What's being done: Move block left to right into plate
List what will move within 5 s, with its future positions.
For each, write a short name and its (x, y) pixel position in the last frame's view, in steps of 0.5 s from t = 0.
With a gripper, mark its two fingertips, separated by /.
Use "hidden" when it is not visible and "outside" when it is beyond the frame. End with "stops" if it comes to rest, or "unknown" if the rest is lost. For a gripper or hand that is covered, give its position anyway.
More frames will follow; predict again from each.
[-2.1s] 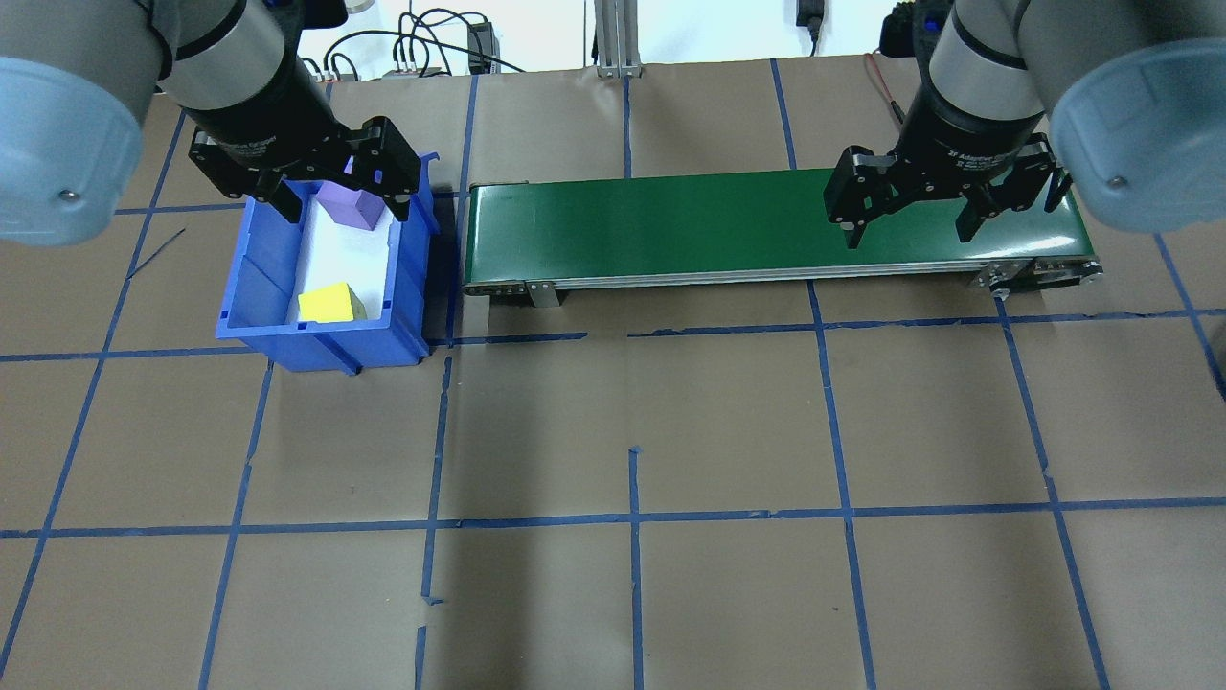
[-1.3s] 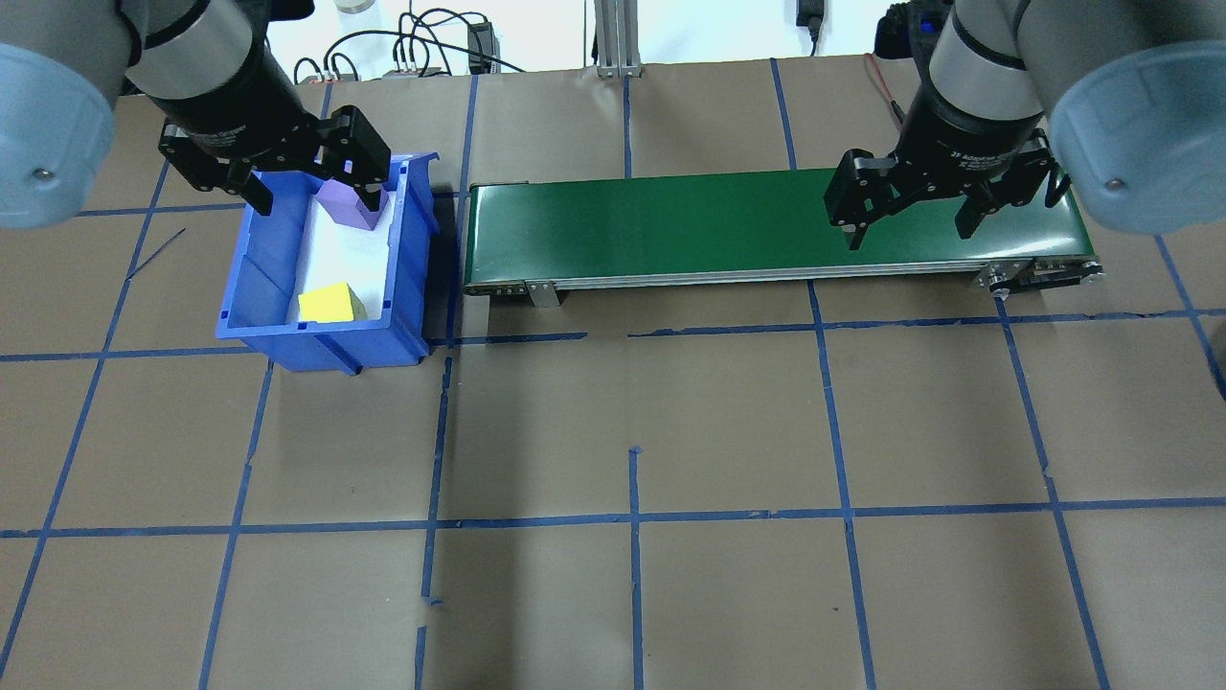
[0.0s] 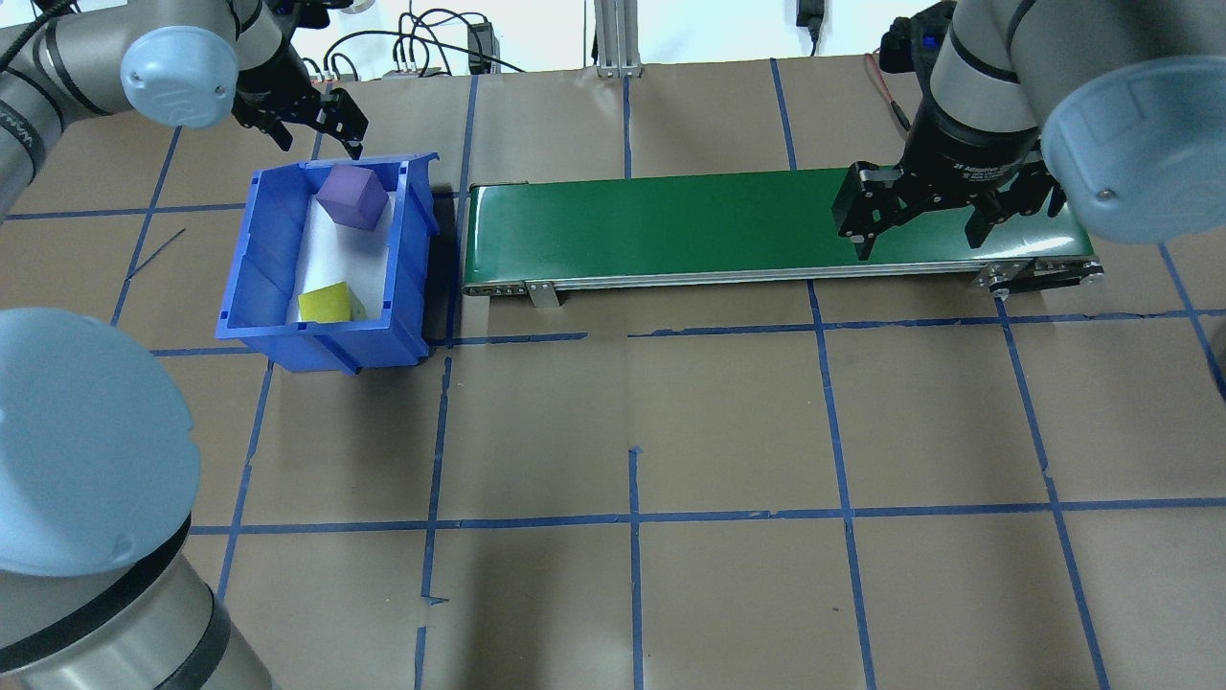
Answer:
purple block: (352, 195) (352, 195) (352, 196) (345, 192) (338, 160) (382, 148) (483, 184) (516, 211) (542, 213) (570, 209) (596, 209)
robot's left gripper: (290, 144)/(356, 152) (313, 159)/(370, 177) (336, 185)/(378, 200) (343, 200)/(375, 212) (314, 154)/(352, 166) (381, 145)/(426, 150) (477, 183)/(523, 190) (483, 215)/(549, 222) (481, 176)/(553, 179) (355, 156)/(430, 160) (269, 193)/(348, 187)
robot's right gripper: (862, 251)/(967, 241) (865, 253)/(969, 242) (864, 255)/(968, 244) (863, 255)/(967, 244) (863, 265)/(965, 254) (865, 269)/(967, 259) (866, 270)/(968, 260) (868, 272)/(970, 263) (880, 274)/(981, 266) (869, 227)/(965, 220) (811, 178)/(894, 179)

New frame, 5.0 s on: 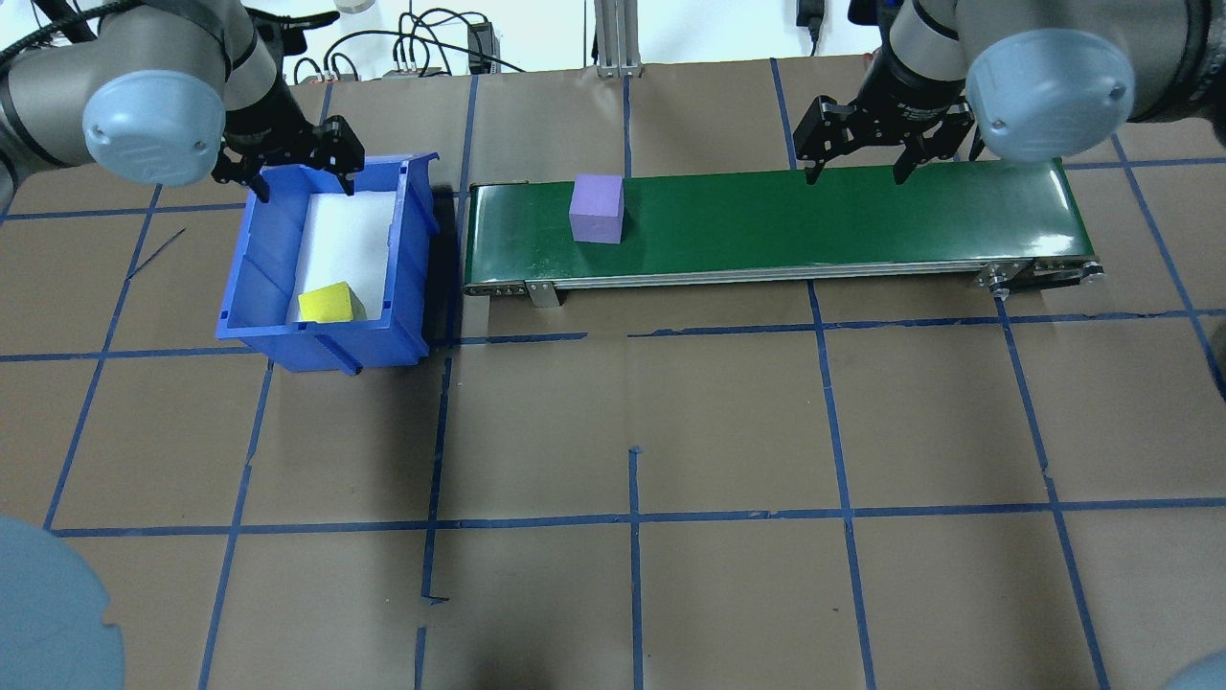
purple block: (596, 209) (622, 207) (647, 205) (673, 205) (698, 203) (725, 203) (752, 201) (778, 201) (803, 201) (894, 179) (1049, 166)
yellow block: (329, 309) (329, 309) (329, 309) (329, 309) (327, 303) (327, 241) (404, 198) (489, 209) (500, 220) (518, 222) (543, 218)
robot's left gripper: (269, 193)/(348, 187) (267, 266)/(342, 259) (289, 295)/(360, 286) (310, 321)/(362, 313) (317, 312)/(353, 307) (299, 232)/(338, 230) (407, 185)/(447, 193) (478, 198)/(516, 207) (478, 208)/(533, 220) (471, 203)/(539, 217) (457, 157)/(537, 167)
robot's right gripper: (811, 178)/(894, 179) (779, 157)/(853, 163) (759, 148)/(828, 160) (751, 151)/(818, 166) (746, 160)/(811, 178) (746, 162)/(811, 181) (746, 160)/(811, 179) (747, 175)/(808, 193) (780, 199)/(804, 205) (837, 177)/(863, 180) (1035, 155)/(1065, 152)

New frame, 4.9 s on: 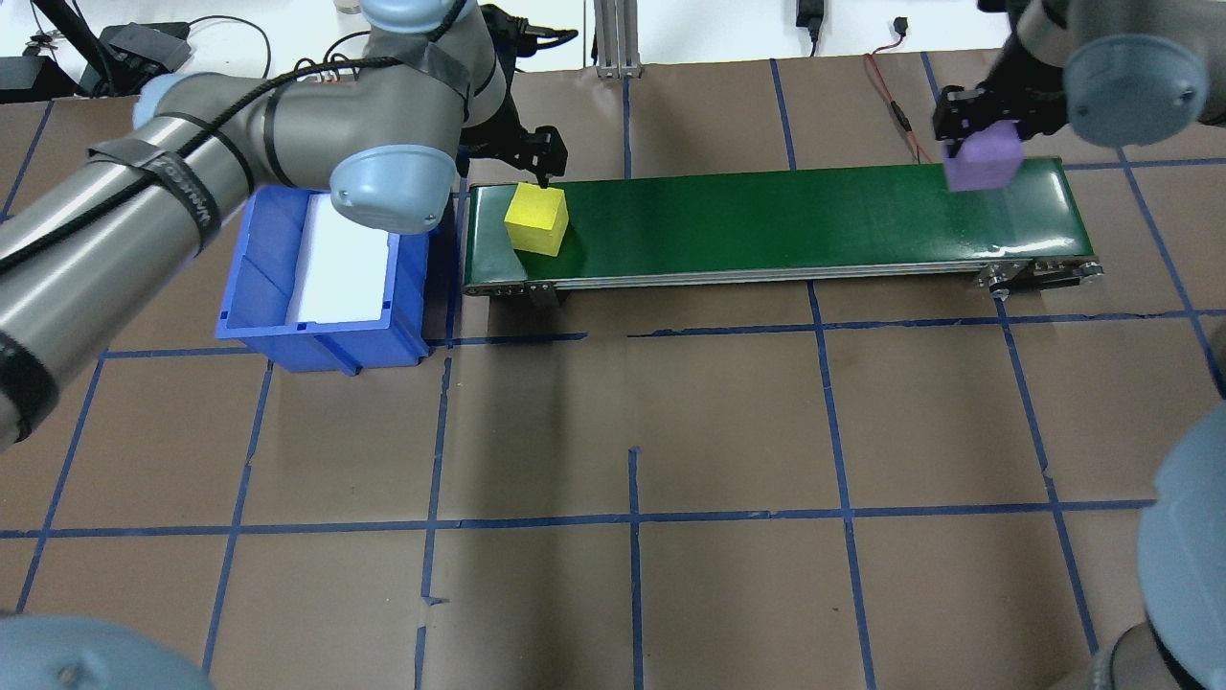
purple block: (983, 155) (1182, 188) hidden hidden hidden hidden hidden hidden hidden hidden hidden
yellow block: (536, 219) (561, 217) (586, 216) (613, 215) (639, 214) (665, 213) (692, 211) (718, 209) (744, 209) (770, 207) (797, 205)
robot's left gripper: (469, 168)/(544, 179) (398, 156)/(490, 165) (338, 211)/(436, 218) (319, 209)/(420, 214) (318, 201)/(420, 205) (338, 205)/(439, 204) (338, 204)/(438, 204) (334, 204)/(434, 204) stops
robot's right gripper: (968, 154)/(998, 153) (1180, 204)/(1211, 199) outside outside outside outside (1079, 215)/(1153, 219) (922, 180)/(994, 193) (868, 158)/(938, 178) (849, 153)/(914, 181) (844, 157)/(906, 189)

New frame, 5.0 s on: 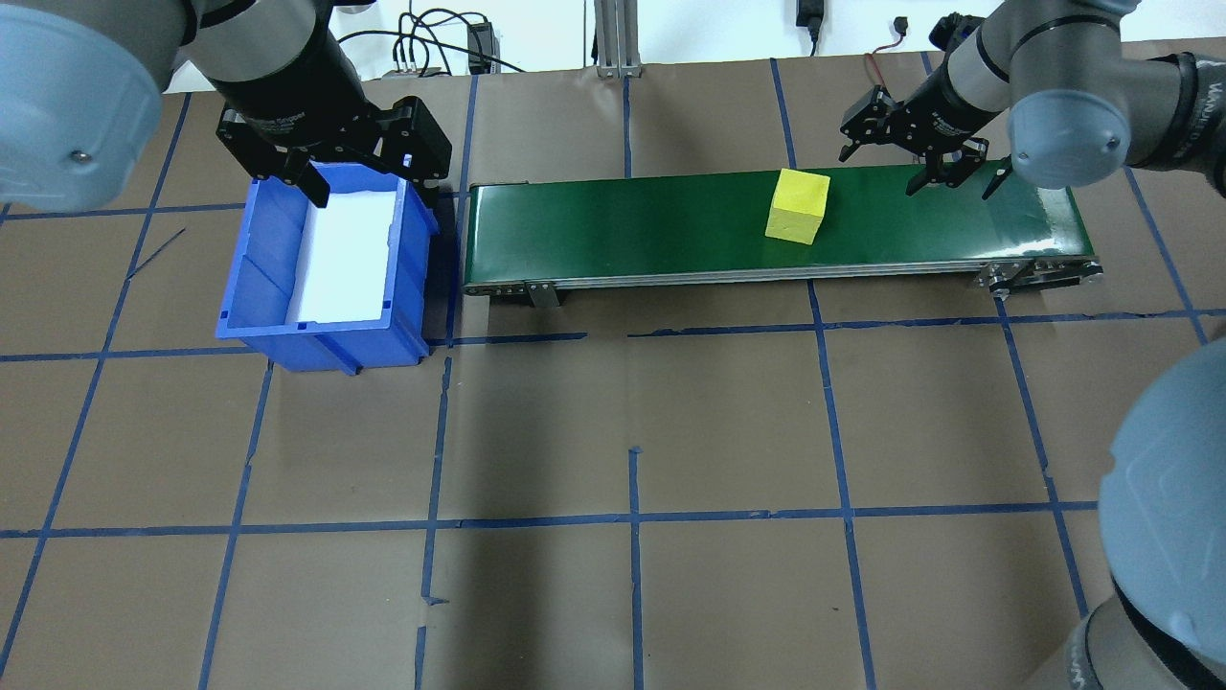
yellow block: (797, 205) (823, 205) (848, 204) (868, 205) (897, 199) (981, 204) (1154, 277) hidden hidden hidden hidden
robot's right gripper: (844, 157)/(906, 189) (843, 160)/(904, 195) (841, 164)/(901, 199) (833, 175)/(889, 207) (867, 204)/(899, 216) (934, 180)/(973, 186) (1147, 251)/(1185, 251) outside outside outside outside

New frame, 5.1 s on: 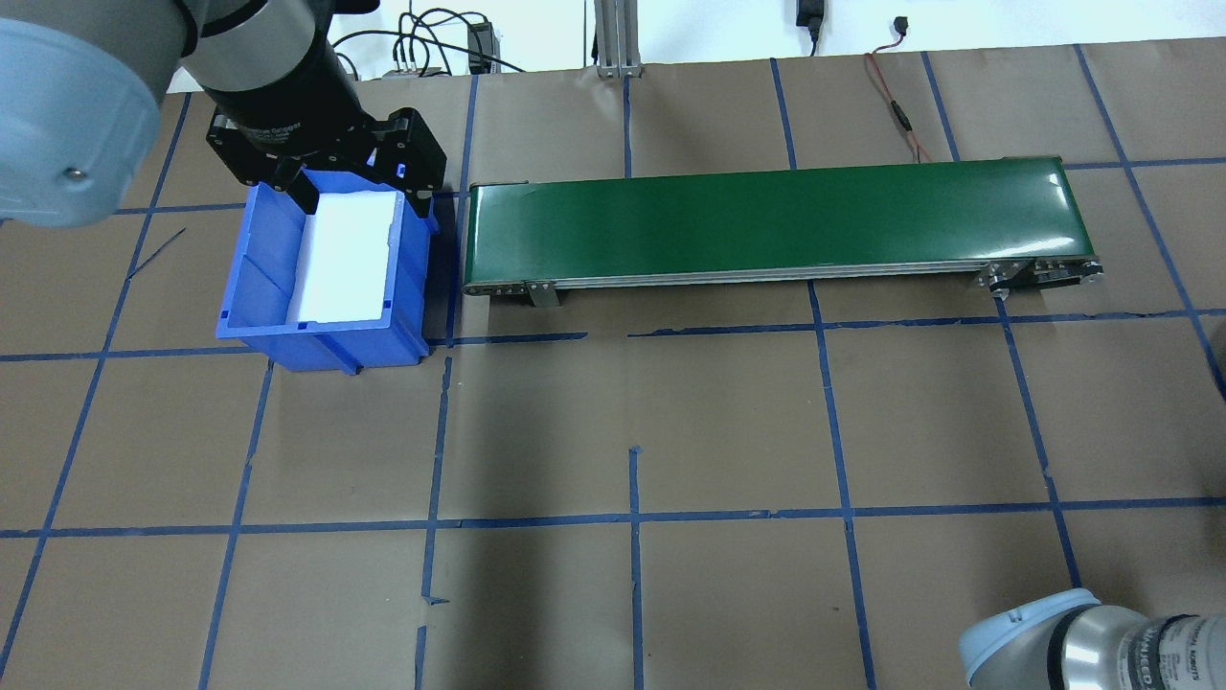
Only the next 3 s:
robot's right gripper: outside outside (1169, 283)/outside (997, 216)/(1099, 229) (895, 189)/(1006, 201) (860, 199)/(969, 211) (820, 206)/(927, 216)

